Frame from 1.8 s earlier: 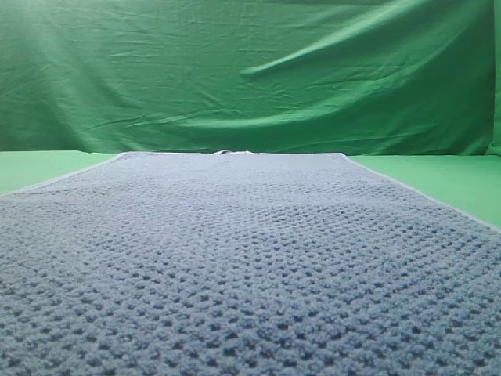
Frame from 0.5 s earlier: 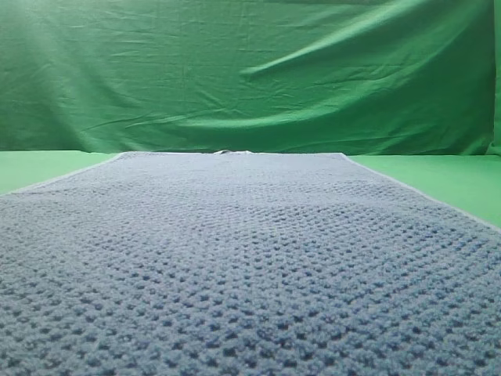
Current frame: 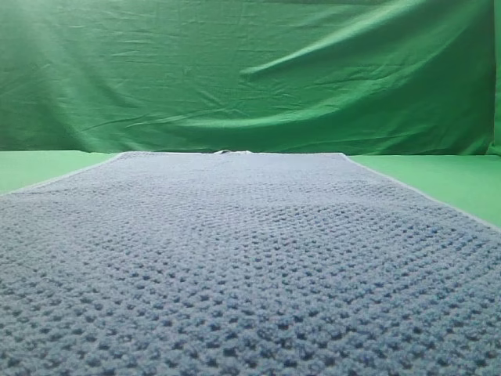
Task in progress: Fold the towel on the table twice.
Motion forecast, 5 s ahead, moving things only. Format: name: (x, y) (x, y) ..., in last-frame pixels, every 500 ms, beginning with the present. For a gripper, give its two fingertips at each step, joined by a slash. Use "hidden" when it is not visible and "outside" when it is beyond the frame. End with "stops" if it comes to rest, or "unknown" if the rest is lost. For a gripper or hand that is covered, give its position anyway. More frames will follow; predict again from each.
left black gripper: outside outside outside outside outside outside (11, 114)/(30, 110) (9, 149)/(58, 145) (7, 185)/(85, 179) (22, 185)/(92, 183) (47, 185)/(86, 186)
right black gripper: outside outside outside outside outside outside (406, 109)/(425, 110) (373, 148)/(422, 148) (341, 187)/(420, 187) (339, 188)/(414, 186) (351, 188)/(389, 180)

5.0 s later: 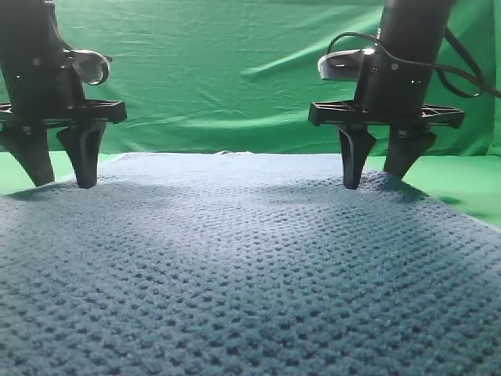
blue knitted towel: (248, 268) (248, 261) (236, 147) (229, 83) (225, 82) (223, 83) (238, 89) (248, 99) (249, 133) (250, 169) (250, 186)
left black gripper: (45, 185)/(87, 186) (69, 183)/(79, 185) outside outside outside outside outside outside outside (56, 141)/(68, 139) (40, 141)/(79, 138)
right black gripper: (351, 188)/(391, 180) (356, 186)/(367, 183) outside outside outside outside outside outside outside (391, 139)/(403, 135) (387, 146)/(416, 142)

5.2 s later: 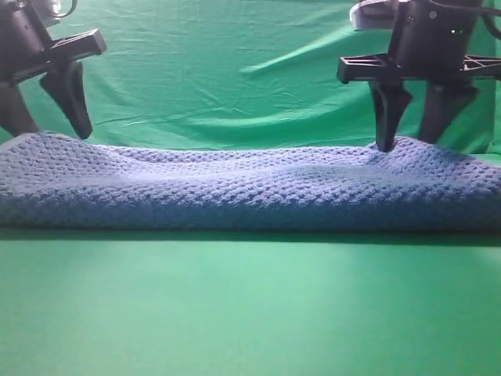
left black gripper: (31, 140)/(85, 137) (52, 31)/(86, 17) outside outside outside outside outside outside outside outside outside
right black gripper: (384, 150)/(424, 147) (397, 25)/(445, 23) outside outside outside outside outside outside outside outside outside

